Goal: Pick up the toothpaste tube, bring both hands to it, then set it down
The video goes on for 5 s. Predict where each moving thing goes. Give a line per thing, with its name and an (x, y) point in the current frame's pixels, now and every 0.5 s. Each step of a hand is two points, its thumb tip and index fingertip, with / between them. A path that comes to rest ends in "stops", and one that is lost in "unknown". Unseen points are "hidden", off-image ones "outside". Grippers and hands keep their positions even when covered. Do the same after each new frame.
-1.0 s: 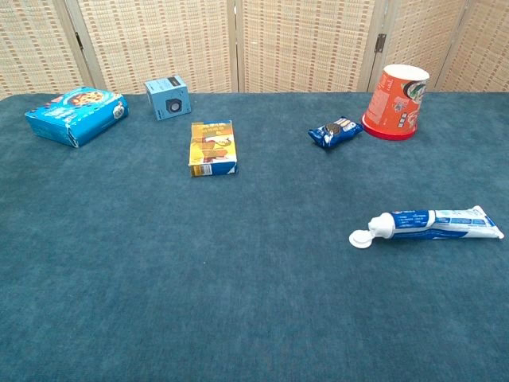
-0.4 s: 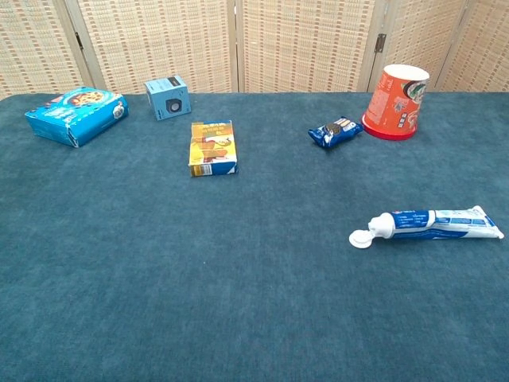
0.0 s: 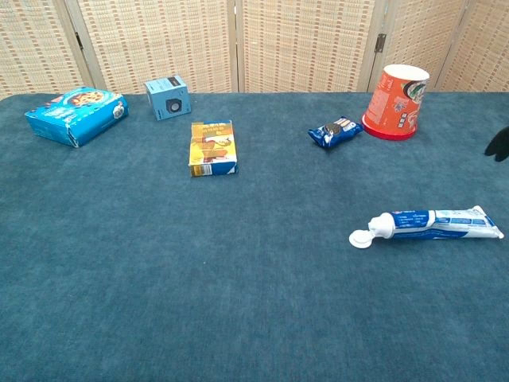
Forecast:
blue and white toothpaste tube: (431, 225) (431, 225) (431, 225) (422, 221) (379, 202) (254, 162) (196, 165) (182, 180) (180, 188) (173, 194) (157, 184)
left robot hand: outside outside outside outside outside (0, 139)/(6, 27) (74, 146)/(110, 37) (98, 144)/(136, 35) (108, 138)/(146, 29) (113, 118)/(148, 6) (68, 0)/(111, 0)
right robot hand: (507, 203)/(486, 153) (472, 233)/(425, 185) (437, 238)/(404, 204) (422, 231)/(401, 206) (377, 208)/(365, 181) (258, 171)/(254, 139) (199, 173)/(201, 140) (185, 188)/(185, 154) (178, 197)/(183, 157) (172, 205)/(173, 164) (157, 197)/(158, 152)

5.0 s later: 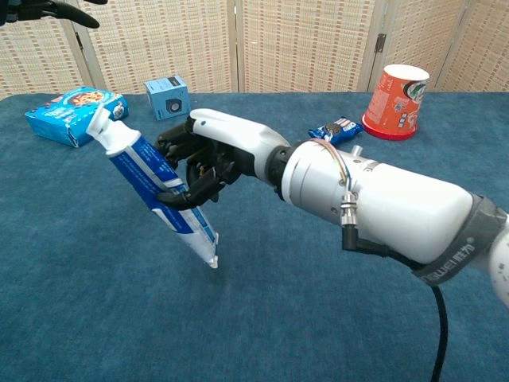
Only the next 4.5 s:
blue and white toothpaste tube: (157, 184) (119, 168) (104, 161) (103, 167) (101, 175) (137, 181) (237, 190) (286, 214) (287, 240) (287, 240)
left robot hand: (68, 0)/(111, 0) (75, 0)/(150, 4) (97, 11)/(170, 24) (117, 38)/(180, 52) (127, 60)/(183, 72) (94, 41)/(154, 57) (43, 43)/(100, 54) (24, 62)/(77, 57) (32, 99)/(59, 48) outside
right robot hand: (157, 197)/(158, 152) (119, 183)/(123, 136) (104, 173)/(109, 129) (102, 176)/(106, 133) (100, 184)/(104, 140) (140, 192)/(133, 148) (239, 196)/(219, 165) (292, 207)/(262, 174) (354, 166)/(301, 100) (491, 126)/(441, 60)

